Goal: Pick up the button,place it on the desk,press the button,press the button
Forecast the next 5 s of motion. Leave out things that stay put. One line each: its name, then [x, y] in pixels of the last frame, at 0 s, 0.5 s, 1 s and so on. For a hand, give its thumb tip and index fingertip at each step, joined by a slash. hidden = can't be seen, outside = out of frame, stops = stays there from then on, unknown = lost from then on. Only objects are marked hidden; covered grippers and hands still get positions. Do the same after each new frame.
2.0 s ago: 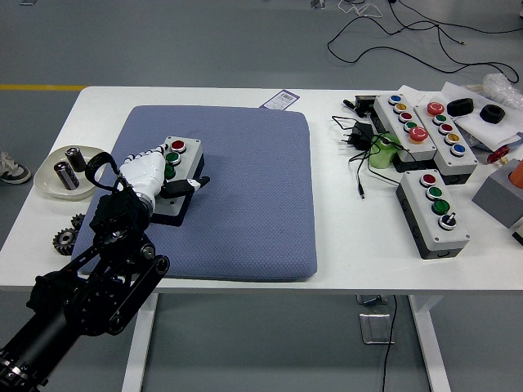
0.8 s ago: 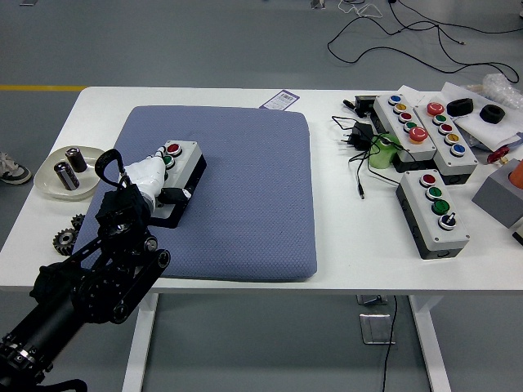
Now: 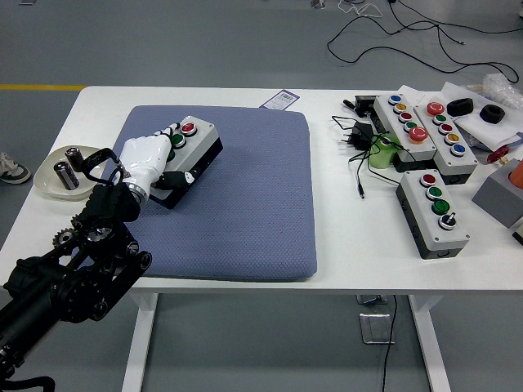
grey push-button control box: [185, 162] [209, 171] [205, 188] [221, 200] [221, 210] [208, 210] [203, 209] stops
white five-fingered robot hand: [193, 179]/[179, 125] [208, 194]/[228, 139] [203, 211]/[229, 159] [217, 224]/[248, 171] [216, 232]/[251, 185] [205, 230]/[236, 183] [200, 230]/[229, 179] [196, 228]/[230, 167] [182, 225]/[215, 165] [187, 208]/[212, 143] [204, 152]/[206, 86]

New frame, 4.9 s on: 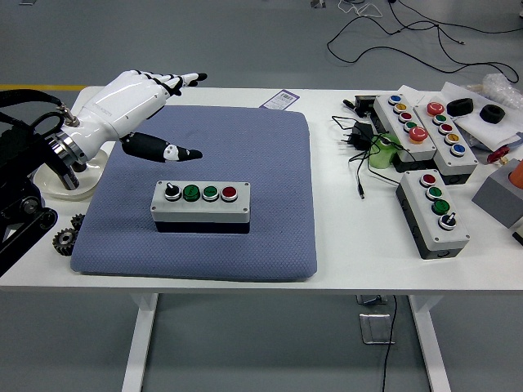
white five-fingered robot hand: [201, 154]/[205, 77] [217, 141]/[210, 125] [221, 176]/[212, 166] [223, 192]/[213, 184] [222, 196]/[212, 189] [220, 200]/[211, 190] [229, 195]/[222, 183] [238, 199]/[229, 188] [240, 206]/[230, 193] [236, 187]/[227, 177] [181, 123]/[175, 120]

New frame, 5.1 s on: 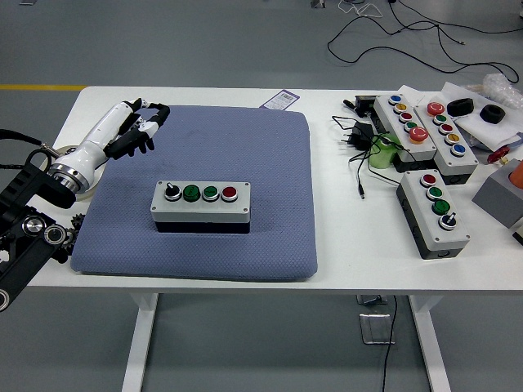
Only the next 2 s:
white five-fingered robot hand: [168, 109]/[162, 107] [100, 105]/[116, 112] [87, 107]/[107, 114] stops

